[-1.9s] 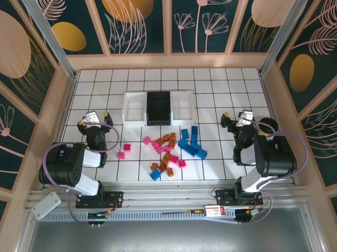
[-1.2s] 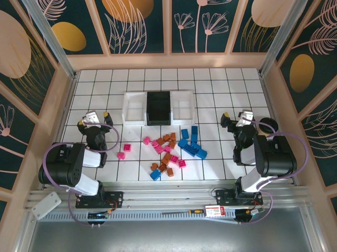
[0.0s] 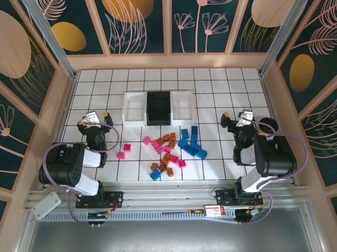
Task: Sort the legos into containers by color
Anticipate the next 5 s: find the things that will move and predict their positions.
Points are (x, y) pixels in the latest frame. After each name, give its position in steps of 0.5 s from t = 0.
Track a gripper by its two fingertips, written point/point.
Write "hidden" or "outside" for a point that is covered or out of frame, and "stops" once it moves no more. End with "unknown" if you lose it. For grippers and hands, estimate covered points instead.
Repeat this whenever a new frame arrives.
pink lego brick: (182, 164) (182, 164) (182, 164) (182, 164) hidden hidden hidden hidden hidden (179, 101) (179, 101)
robot's left gripper: (85, 119)/(103, 113) (85, 119)/(103, 113) (73, 109)/(88, 96) (89, 119)/(97, 106) (104, 127)/(113, 116) (106, 128)/(116, 118) (108, 129)/(118, 120) (110, 133)/(120, 124) (114, 141)/(124, 135) (118, 153)/(129, 149) (122, 150)/(132, 145)
robot's right gripper: (227, 113)/(245, 115) (228, 113)/(246, 116) (227, 96)/(244, 105) (181, 130)/(194, 129) (177, 165)/(190, 160) (179, 164)/(188, 161) (182, 155)/(187, 153) (180, 107)/(185, 107) (175, 104)/(186, 105) (179, 116)/(190, 117) (181, 118)/(192, 119)

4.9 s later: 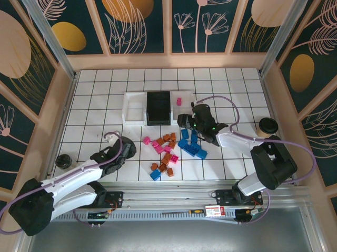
pink lego brick: hidden hidden hidden hidden hidden hidden (185, 104) (182, 110) (181, 114) hidden hidden
blue lego brick: (194, 138) (194, 138) (194, 138) (194, 138) (194, 138) (194, 138) (194, 138) (194, 138) (197, 135) hidden (155, 111)
robot's left gripper: (120, 150)/(131, 146) (129, 144)/(141, 141) (124, 153)/(135, 151) (132, 149)/(137, 148) (171, 111)/(176, 110) (184, 97)/(190, 96) (181, 91)/(194, 90) (151, 118)/(168, 116) (133, 130)/(150, 127) (125, 140)/(142, 137) (128, 145)/(145, 143)
robot's right gripper: (180, 118)/(192, 119) (181, 118)/(192, 119) (181, 120)/(192, 121) (184, 120)/(195, 121) (194, 127)/(205, 129) (197, 133)/(208, 135) (194, 134)/(205, 137) (191, 137)/(201, 139) (198, 134)/(203, 134) (163, 108)/(168, 107) (152, 105)/(161, 104)

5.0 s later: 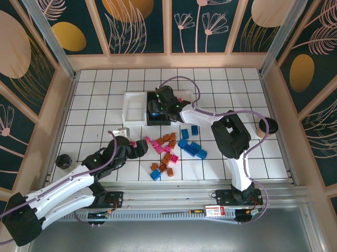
blue lego brick: (155, 175) (155, 175) hidden (155, 164) (167, 129) hidden (163, 111) stops
robot's left gripper: (128, 145)/(145, 143) (146, 165)/(160, 168) (151, 175)/(161, 179) (153, 173)/(158, 175) (155, 133)/(161, 133) (172, 103)/(176, 103) (157, 104)/(168, 102) (148, 103)/(165, 99) (131, 127)/(146, 123) (126, 135)/(142, 130) (122, 137)/(138, 133)
robot's right gripper: (152, 106)/(161, 105) (165, 114)/(175, 113) (173, 117)/(183, 117) (179, 117)/(189, 117) (189, 122)/(199, 124) (195, 131)/(205, 133) (195, 132)/(206, 134) (178, 154)/(188, 151) (169, 175)/(178, 170) (167, 174)/(174, 170) (166, 156)/(169, 155)

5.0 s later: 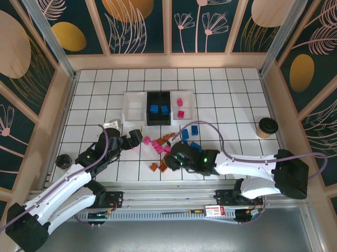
orange-brown lego brick: (154, 167) (154, 167) (154, 167) (154, 167) hidden hidden hidden hidden hidden (130, 118) (130, 118)
robot's left gripper: (122, 137)/(139, 132) (119, 146)/(134, 140) (120, 148)/(135, 143) (131, 152)/(144, 150) (147, 165)/(157, 167) (149, 165)/(156, 167) (145, 146)/(149, 146) (128, 109)/(131, 109) (128, 101)/(139, 98) (123, 98)/(140, 92) (118, 126)/(133, 120)
robot's right gripper: (167, 159)/(170, 157) (133, 105)/(137, 104) (126, 103)/(134, 102) (141, 108)/(150, 107) (163, 116)/(172, 115) (166, 113)/(175, 113) (171, 118)/(180, 117) (178, 125)/(186, 125) (182, 140)/(192, 139) (169, 164)/(180, 159) (160, 174)/(171, 167)

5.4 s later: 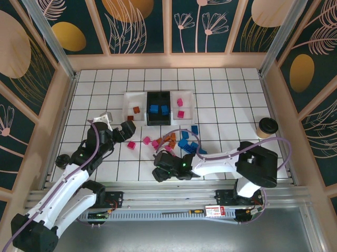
orange-brown lego brick: hidden hidden (146, 141) hidden hidden (140, 106) (140, 106) hidden hidden hidden hidden
robot's left gripper: (117, 129)/(132, 123) (117, 130)/(131, 124) (113, 132)/(128, 126) (114, 137)/(128, 131) (118, 144)/(130, 138) (123, 146)/(134, 143) (128, 144)/(135, 142) (134, 140)/(137, 140) (157, 109)/(160, 108) (181, 92)/(184, 92) (176, 90)/(189, 89)
robot's right gripper: (157, 173)/(167, 166) (158, 171)/(162, 168) (142, 125)/(146, 123) (128, 104)/(135, 102) (135, 110)/(144, 108) (152, 118)/(161, 116) (161, 121)/(170, 119) (168, 123)/(178, 122) (182, 131)/(192, 131) (188, 138)/(198, 138) (194, 135)/(205, 136)

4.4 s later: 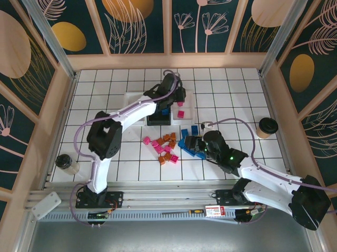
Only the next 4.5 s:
blue lego brick: (194, 130) (194, 130) (194, 130) (181, 119) (168, 108) (155, 97) (158, 101) (160, 104) stops
robot's left gripper: (179, 93)/(182, 93) (178, 91)/(191, 90) (152, 106)/(168, 104) (131, 129)/(147, 126) (124, 140)/(140, 136) (123, 143)/(139, 139) (131, 147)/(145, 145) (138, 138)/(150, 136) (141, 139)/(149, 138) (144, 136)/(147, 135)
robot's right gripper: (187, 137)/(197, 137) (194, 137)/(205, 139) (190, 129)/(199, 131) (194, 132)/(198, 133) (180, 122)/(184, 121) (154, 102)/(158, 101) (154, 103)/(164, 102) (168, 114)/(179, 113) (173, 115)/(183, 114) (178, 117)/(189, 117)

